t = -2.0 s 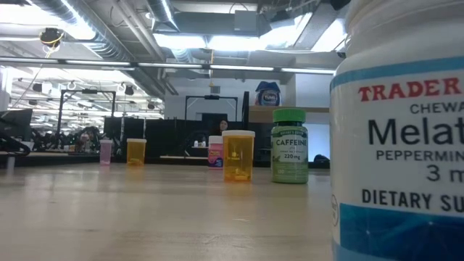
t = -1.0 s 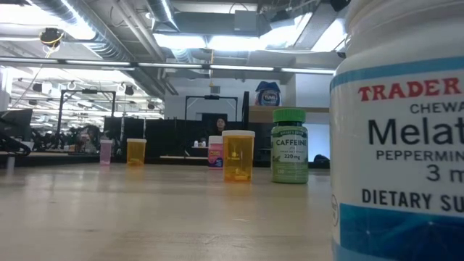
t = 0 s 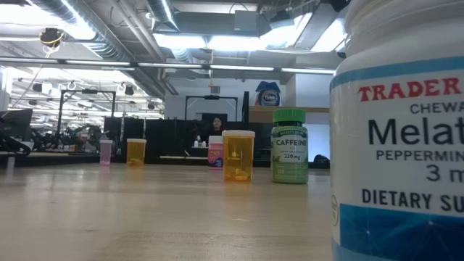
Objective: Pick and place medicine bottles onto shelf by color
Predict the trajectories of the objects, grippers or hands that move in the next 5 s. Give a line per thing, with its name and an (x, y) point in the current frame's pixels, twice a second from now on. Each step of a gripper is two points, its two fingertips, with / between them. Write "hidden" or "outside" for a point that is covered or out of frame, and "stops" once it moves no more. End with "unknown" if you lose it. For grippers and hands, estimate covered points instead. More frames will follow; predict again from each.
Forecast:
white bottle with blue label: hidden hidden hidden hidden hidden hidden hidden (94, 12) (203, 8) (236, 16) (254, 32)
robot's left gripper: outside outside outside outside outside outside outside outside outside outside (247, 22)/(248, 18)
robot's right gripper: (322, 2)/(321, 2) (322, 2)/(321, 3) (323, 3)/(322, 4) (323, 4)/(322, 4) (323, 3)/(322, 4) (323, 3)/(322, 4) (323, 3)/(322, 4) (328, 9)/(327, 10) (336, 6)/(336, 6) (323, 20)/(322, 21) (309, 23)/(309, 24)

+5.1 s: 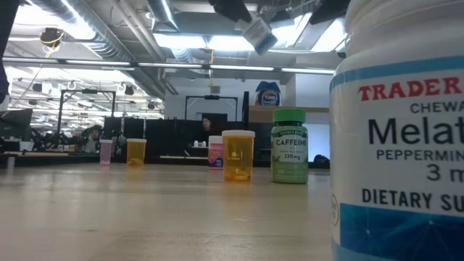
white bottle with blue label: (257, 35) (257, 36) (257, 36) (256, 37) (253, 38) (250, 38) (250, 38) (250, 38) (252, 40) (259, 48) (265, 56)
robot's left gripper: (249, 24)/(249, 21) (248, 24)/(249, 21) (248, 24)/(249, 21) (248, 24)/(249, 21) (247, 25)/(248, 22) (248, 24)/(248, 22) (247, 25)/(249, 22) (245, 23)/(247, 23) (243, 10)/(244, 10) outside outside
robot's right gripper: (307, 25)/(307, 26) (291, 23)/(291, 25) (271, 26)/(274, 27) (266, 27)/(267, 30) (255, 39)/(256, 42) (254, 39)/(255, 41) (253, 37)/(255, 40) (254, 39)/(256, 41) (256, 42)/(258, 44) (269, 37)/(271, 41) (268, 56)/(271, 59)

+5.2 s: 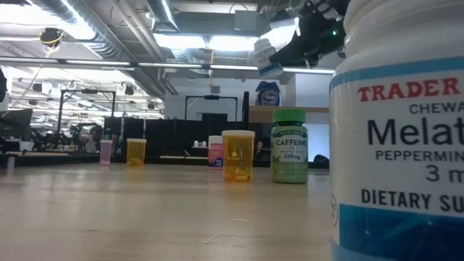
white bottle with blue label: (268, 59) (272, 72) (274, 83) (272, 87) stops
robot's left gripper: outside outside outside outside outside outside outside outside (211, 2)/outside (198, 13)/(199, 8) outside
robot's right gripper: (269, 60)/(272, 63) (279, 72)/(282, 75) (273, 81)/(278, 83) (271, 92)/(277, 93) (272, 92)/(277, 93) (271, 93)/(278, 94) (273, 93)/(282, 94) (275, 86)/(283, 86) (278, 76)/(285, 76) (292, 58)/(293, 56) (329, 47)/(313, 45)

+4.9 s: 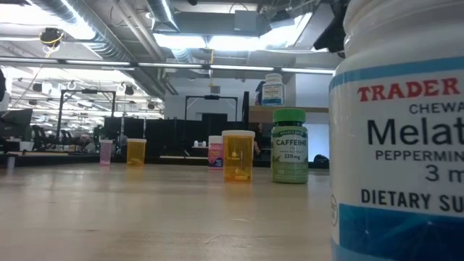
green caffeine bottle: (289, 146) (289, 146) (289, 146) (289, 146) (289, 146) (289, 146) (289, 146) (289, 146) (287, 146) (283, 145) (280, 143)
robot's left gripper: (196, 1)/outside outside outside stops
robot's right gripper: (326, 56)/(313, 52) (321, 49)/(303, 49) (312, 46)/(299, 50) (310, 57)/(296, 60) (308, 72)/(292, 73) (296, 101)/(282, 101) (293, 104)/(281, 110) (290, 107)/(280, 113) (290, 134)/(279, 135) (282, 138)/(273, 138) (281, 137)/(272, 138)

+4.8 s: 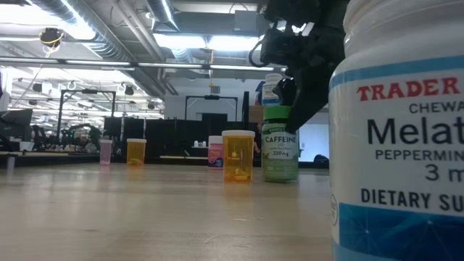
green caffeine bottle: (280, 144) (281, 140) (299, 92) (304, 76) (306, 67) (306, 68) (303, 87) (301, 91) stops
robot's right gripper: (281, 137)/(272, 138) (283, 134)/(274, 133) (303, 83)/(294, 89) (321, 39)/(319, 44) (318, 30)/(319, 35) (305, 64)/(309, 67) (300, 83)/(304, 84) stops

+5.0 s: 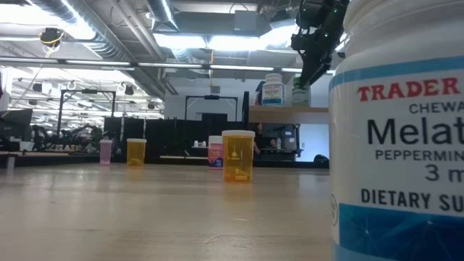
robot's right gripper: (298, 84)/(303, 86) (297, 81)/(302, 83) (293, 59)/(297, 61) (300, 22)/(288, 27) outside (276, 53)/(257, 61) (245, 98)/(230, 100) (239, 111)/(226, 114) (239, 120)/(227, 123) (241, 136)/(230, 137) (236, 139)/(226, 139)

